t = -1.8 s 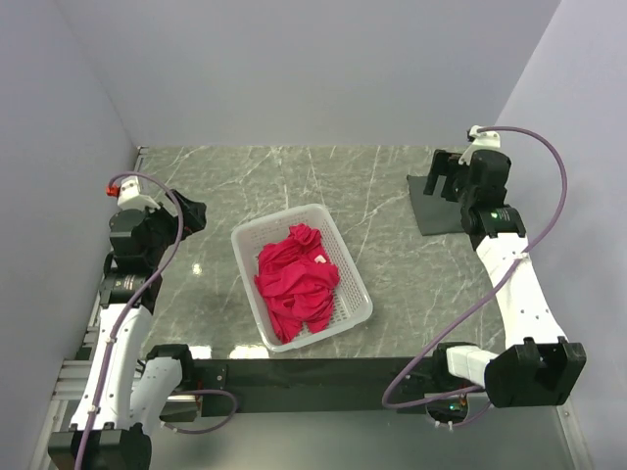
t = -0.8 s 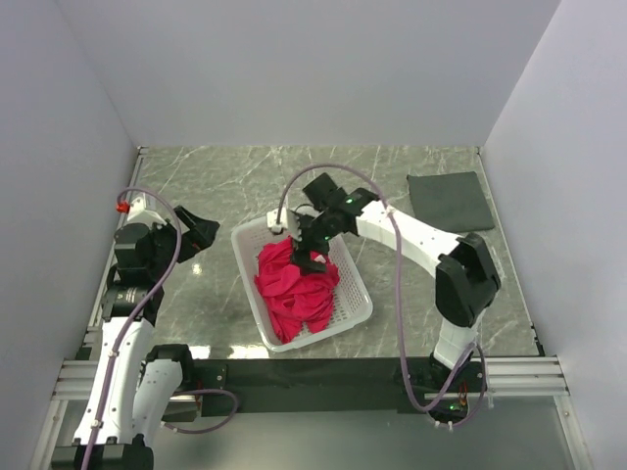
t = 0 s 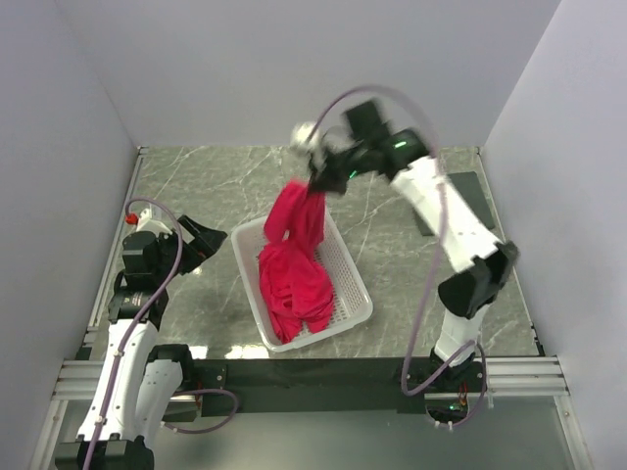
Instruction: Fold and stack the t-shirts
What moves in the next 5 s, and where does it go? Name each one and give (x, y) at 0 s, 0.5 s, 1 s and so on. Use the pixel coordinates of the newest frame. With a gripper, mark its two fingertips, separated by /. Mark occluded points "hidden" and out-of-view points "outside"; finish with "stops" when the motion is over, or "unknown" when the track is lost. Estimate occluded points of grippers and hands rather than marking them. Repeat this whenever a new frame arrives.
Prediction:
red t-shirt: (296, 262) (384, 128) (380, 176) (375, 225) (372, 256) stops
white perforated plastic basket: (302, 277) (302, 277) (302, 277) (302, 277) (302, 277) (302, 277) (302, 277) (302, 277) (305, 276) (295, 267) (276, 253)
robot's left gripper: (203, 249)/(224, 233) (206, 247)/(226, 231) (206, 246)/(227, 231) (207, 247)/(228, 232) (216, 253)/(236, 237) (235, 281)/(260, 265) (243, 292)/(267, 282) (247, 289)/(258, 285) (252, 286)/(257, 284) (253, 285)/(257, 284) (214, 268)/(219, 266)
robot's right gripper: (307, 193)/(307, 193) (411, 24)/(411, 24) (441, 7)/(441, 7) (376, 166)/(376, 166) (374, 257)/(387, 245) (370, 236)/(386, 221) (365, 246)/(380, 233) (362, 244)/(377, 231) stops

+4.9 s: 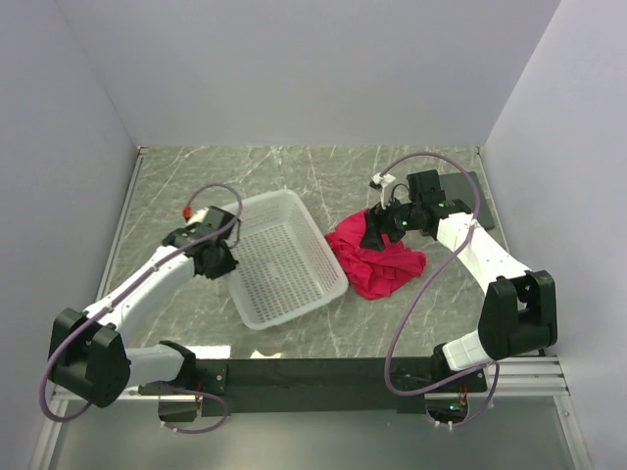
white perforated plastic basket: (283, 258) (233, 220) (197, 191) (192, 186) (189, 185) (184, 183) (181, 185) (177, 184) (172, 177) (162, 174) (162, 173)
robot's left gripper: (224, 272)/(228, 270) (161, 236)/(165, 234) (144, 208)/(150, 204) (123, 207)/(149, 192) (190, 184)/(216, 165) (219, 184)/(241, 167) (229, 191)/(235, 189) (218, 208)/(221, 208) (201, 206)/(205, 207) (194, 199)/(201, 201) (173, 169)/(208, 171)
robot's right gripper: (361, 244)/(375, 232) (360, 244)/(374, 232) (362, 242)/(376, 230) (364, 241)/(378, 229) (361, 242)/(374, 231) (361, 245)/(375, 233) (362, 244)/(375, 232) (361, 244)/(375, 232) (362, 244)/(375, 232) (363, 245)/(377, 233) (376, 243)/(391, 231)

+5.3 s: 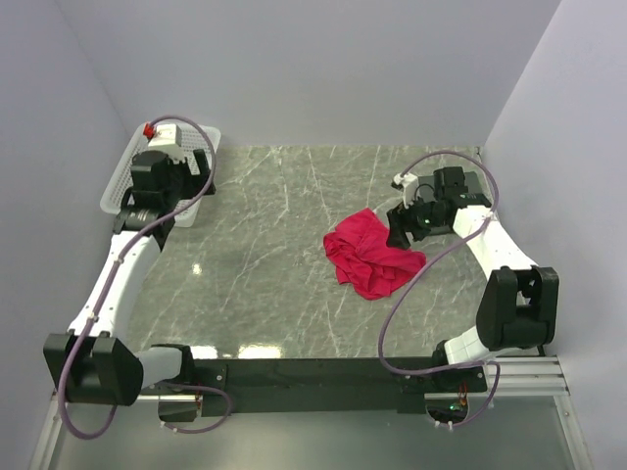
red t-shirt: (372, 256) (372, 256) (372, 256) (371, 255) (369, 255) (369, 255) (369, 252) (369, 248) (368, 247) (368, 244) (365, 229)
robot's left gripper: (176, 176)/(212, 173) (228, 214)/(254, 211) (245, 222)/(269, 220) (263, 225)/(286, 226) (299, 234)/(321, 238) (323, 231)/(342, 242) (332, 217)/(349, 239) (331, 213)/(350, 236) (344, 204)/(365, 228) (349, 210)/(349, 210) (333, 177)/(333, 177)
robot's right gripper: (387, 244)/(401, 230) (402, 265)/(408, 246) (401, 262)/(403, 253) (396, 253)/(396, 253) (379, 257)/(379, 257) (381, 221)/(381, 221) (377, 201)/(377, 201) (370, 187)/(370, 187) (363, 183)/(363, 183) (363, 182)/(363, 182) (371, 164)/(371, 164)

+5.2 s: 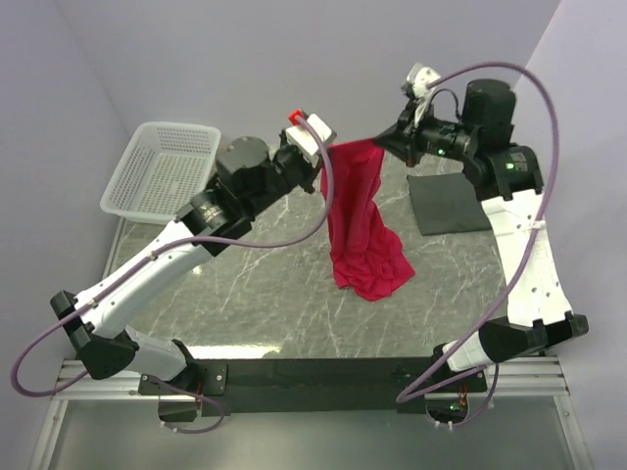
red t-shirt: (363, 223) (350, 216) (331, 233) (312, 264) (312, 272) (316, 277) (317, 278) (317, 278) (317, 278) (316, 277) (317, 261)
robot's left gripper: (333, 147)/(333, 147) (344, 98)/(344, 98) (299, 177)/(299, 177) (275, 222)/(275, 222) (275, 239)/(275, 239) (270, 254)/(270, 254) (264, 260)/(264, 260) (264, 261)/(264, 261) (264, 261)/(264, 261) (264, 259)/(264, 259) (276, 215)/(276, 215)
robot's right gripper: (375, 139)/(375, 139) (400, 85)/(400, 85) (351, 164)/(351, 164) (319, 221)/(319, 221) (313, 238)/(313, 238) (304, 259)/(304, 259) (300, 274)/(301, 262) (316, 262)/(316, 248) (310, 273)/(310, 261) (308, 265)/(308, 265) (340, 204)/(340, 204)

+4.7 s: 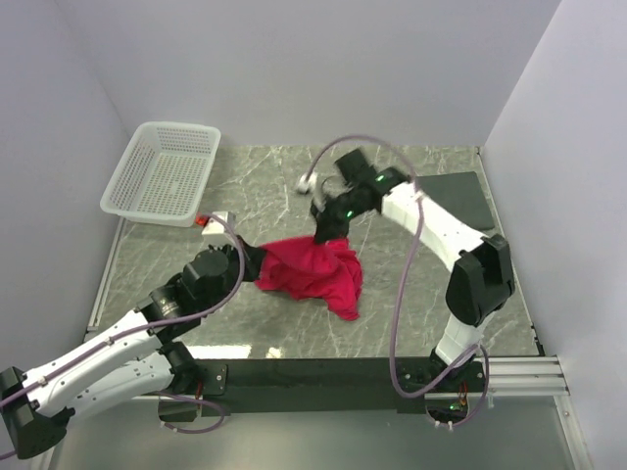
red t-shirt: (313, 273) (321, 250) (333, 226) (341, 202) (345, 181) (352, 184) (351, 227) (350, 270) (349, 287) stops
robot's left gripper: (264, 249)/(264, 249) (300, 183)/(300, 183) (311, 145)/(311, 145) (297, 105)/(297, 105) (292, 97)/(292, 97) (275, 66)/(275, 66) (285, 64)/(285, 64) (346, 180)/(346, 180) (313, 190)/(333, 194) (272, 267)/(292, 264) (276, 295)/(287, 293)
robot's right gripper: (316, 242)/(316, 242) (361, 190)/(361, 190) (377, 174)/(377, 174) (391, 105)/(391, 105) (398, 91)/(398, 91) (427, 56)/(427, 56) (436, 84)/(436, 84) (414, 210)/(414, 210) (427, 221)/(427, 221) (425, 224)/(425, 224) (422, 225)/(422, 225)

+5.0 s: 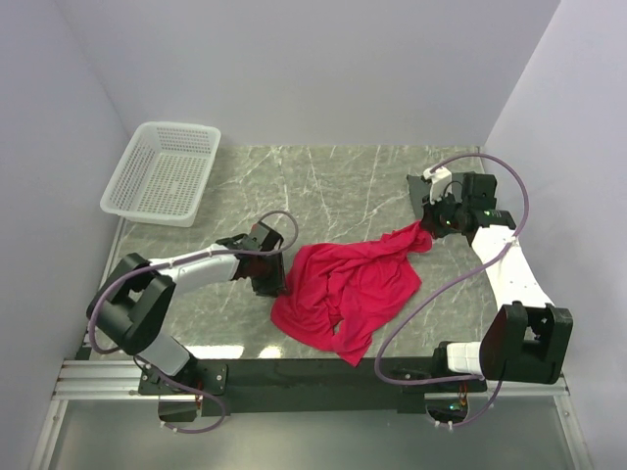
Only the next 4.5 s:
red t-shirt: (348, 290) (354, 282) (356, 285) (356, 285) (356, 285) (356, 285) (356, 285) (355, 283) (354, 281) (351, 276)
robot's left gripper: (277, 295)/(287, 293) (297, 244)/(297, 244) (336, 270)/(340, 272) (316, 252)/(335, 261) (334, 270)/(351, 277) (343, 275)/(358, 282) (341, 277)/(354, 282) (346, 282)/(347, 283) (337, 273)/(337, 273) (258, 203)/(258, 203)
robot's right gripper: (422, 225)/(422, 225) (420, 225)/(420, 225) (419, 224)/(419, 224) (418, 224)/(418, 224) (416, 230)/(416, 230) (416, 230)/(416, 230) (416, 230)/(416, 230) (416, 230)/(416, 230) (417, 229)/(417, 229) (421, 207)/(421, 207)

